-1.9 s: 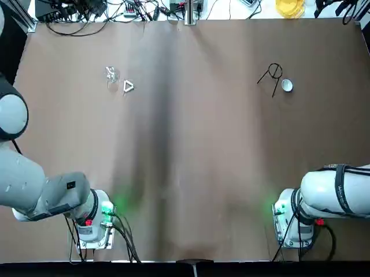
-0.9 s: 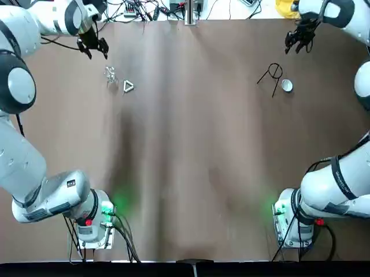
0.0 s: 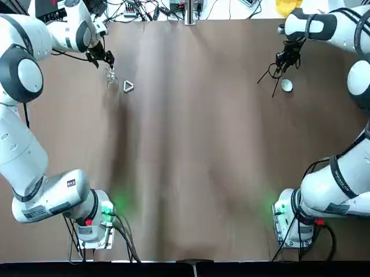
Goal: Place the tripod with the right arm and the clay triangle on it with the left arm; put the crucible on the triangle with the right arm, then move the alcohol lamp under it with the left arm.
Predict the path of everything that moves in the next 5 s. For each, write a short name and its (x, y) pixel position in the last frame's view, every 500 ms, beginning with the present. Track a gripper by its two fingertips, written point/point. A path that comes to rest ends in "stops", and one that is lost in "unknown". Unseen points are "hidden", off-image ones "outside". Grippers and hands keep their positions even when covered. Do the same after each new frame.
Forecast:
black wire tripod: (272, 77) (271, 77) (262, 69) (235, 68) (205, 75) (191, 83) (186, 91) stops
left gripper: (98, 68)/(112, 69) (99, 68)/(113, 69) (100, 68)/(114, 68) (110, 71)/(124, 71) (111, 72)/(126, 72) (110, 72)/(124, 73) (113, 82)/(125, 83) (119, 85)/(127, 85) stops
right gripper: (277, 72)/(282, 73) (277, 72)/(280, 73) (269, 64)/(272, 65) (242, 63)/(245, 65) (210, 70)/(213, 71) (195, 78)/(198, 79) (190, 86)/(193, 87) (189, 88)/(192, 88) (186, 84)/(194, 88) (200, 64)/(211, 69) (228, 39)/(240, 43)

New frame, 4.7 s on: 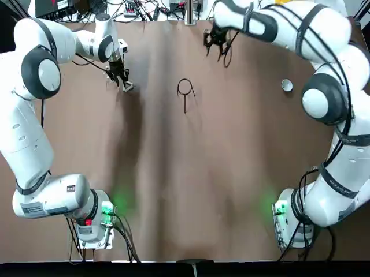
white clay triangle: (128, 87) (128, 87) (128, 86) (127, 83) (129, 66) (149, 58) (177, 71) (181, 80) (181, 85) stops
left gripper: (118, 86)/(126, 87) (120, 88)/(127, 88) (123, 89)/(126, 88) (122, 85)/(125, 85) (123, 70)/(126, 69) (143, 62)/(146, 61) (171, 74)/(174, 73) (176, 83)/(179, 82) (175, 88)/(178, 86) stops
right gripper: (208, 55)/(219, 61) (239, 32)/(252, 35) (279, 15)/(293, 16) (308, 17)/(324, 17) (305, 25)/(324, 23) (302, 28)/(322, 25) (302, 33)/(321, 31) (301, 36)/(321, 34) (299, 46)/(318, 44) (299, 59)/(315, 59) (303, 66)/(318, 67)

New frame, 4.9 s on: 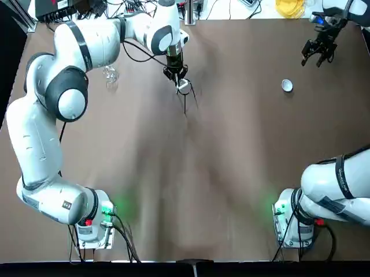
white ceramic crucible: (287, 85) (287, 85) (287, 85) (287, 85) (287, 85) (287, 85) (287, 85) (281, 82) (252, 70) (224, 57) (192, 69)
left gripper: (176, 87)/(179, 86) (178, 89)/(181, 88) (175, 84)/(182, 82) (159, 64)/(174, 61) (117, 44)/(134, 41) (89, 41)/(104, 41) (87, 49)/(96, 50) (86, 57)/(90, 58) (91, 66)/(94, 59) (96, 75)/(97, 61) (101, 81)/(101, 65)
right gripper: (303, 65)/(318, 66) (305, 72)/(319, 74) (301, 82)/(309, 83) (295, 84)/(300, 85) (291, 84)/(295, 85) (290, 83)/(292, 84) (289, 83)/(292, 84) (284, 81)/(286, 82) (256, 69)/(259, 70) (229, 57)/(231, 58) (196, 71)/(198, 72)

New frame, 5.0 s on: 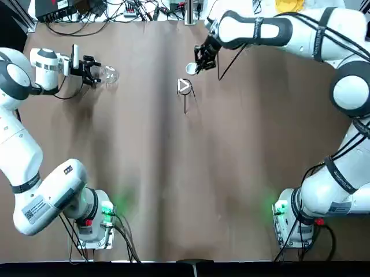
white ceramic crucible: (192, 69) (184, 80) stops
clear glass alcohol lamp: (111, 75) (111, 75) (111, 75) (111, 75) (114, 76) (125, 77) (142, 79) (156, 79) (168, 83) (172, 84) (173, 84)
left gripper: (101, 81)/(101, 65) (106, 86)/(104, 69) (112, 85)/(110, 68) (114, 85)/(113, 70) (117, 85)/(116, 70) (129, 87)/(129, 71) (146, 89)/(147, 73) (160, 90)/(162, 74) (170, 92)/(172, 76) (175, 92)/(176, 76) (175, 91)/(176, 73)
right gripper: (196, 71)/(198, 72) (188, 82)/(190, 83) (187, 84)/(190, 85) (187, 84)/(190, 85) (185, 80)/(191, 85) (201, 67)/(211, 73) (229, 49)/(242, 54) (255, 30)/(271, 33) (282, 15)/(301, 16) (296, 12)/(318, 9) (299, 14)/(321, 10)

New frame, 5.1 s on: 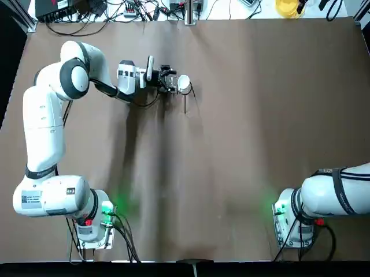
clear glass alcohol lamp: (173, 84) (173, 84) (173, 84) (173, 84) (173, 84) (173, 84) (174, 84) (178, 86) (182, 87) (184, 88) (185, 88)
left gripper: (175, 91)/(176, 72) (173, 88)/(174, 70) (168, 88)/(170, 71) (163, 88)/(166, 71) (162, 88)/(165, 72) (164, 89)/(167, 74) (167, 89)/(169, 77) (171, 91)/(173, 78) (177, 91)/(179, 77) (179, 91)/(181, 77) (181, 91)/(183, 77)

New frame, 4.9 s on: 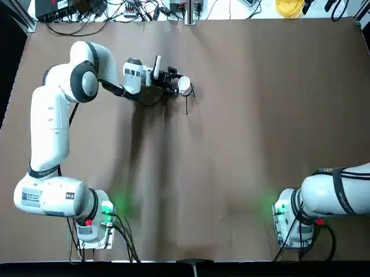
left gripper: (180, 91)/(183, 77) (181, 91)/(184, 77) (178, 89)/(180, 73) (159, 74)/(162, 60) (139, 55)/(142, 46) (122, 34)/(125, 31) (99, 28)/(111, 27) (82, 27)/(100, 27) (77, 24)/(96, 23) stops
right gripper: (305, 14)/(327, 12) (305, 14)/(327, 12) (304, 14)/(325, 12) (304, 14)/(325, 12) (304, 14)/(325, 12) (302, 14)/(324, 12) (304, 14)/(325, 12) (308, 12)/(330, 10) (301, 14)/(323, 12) (271, 28)/(290, 25) (221, 46)/(239, 46)

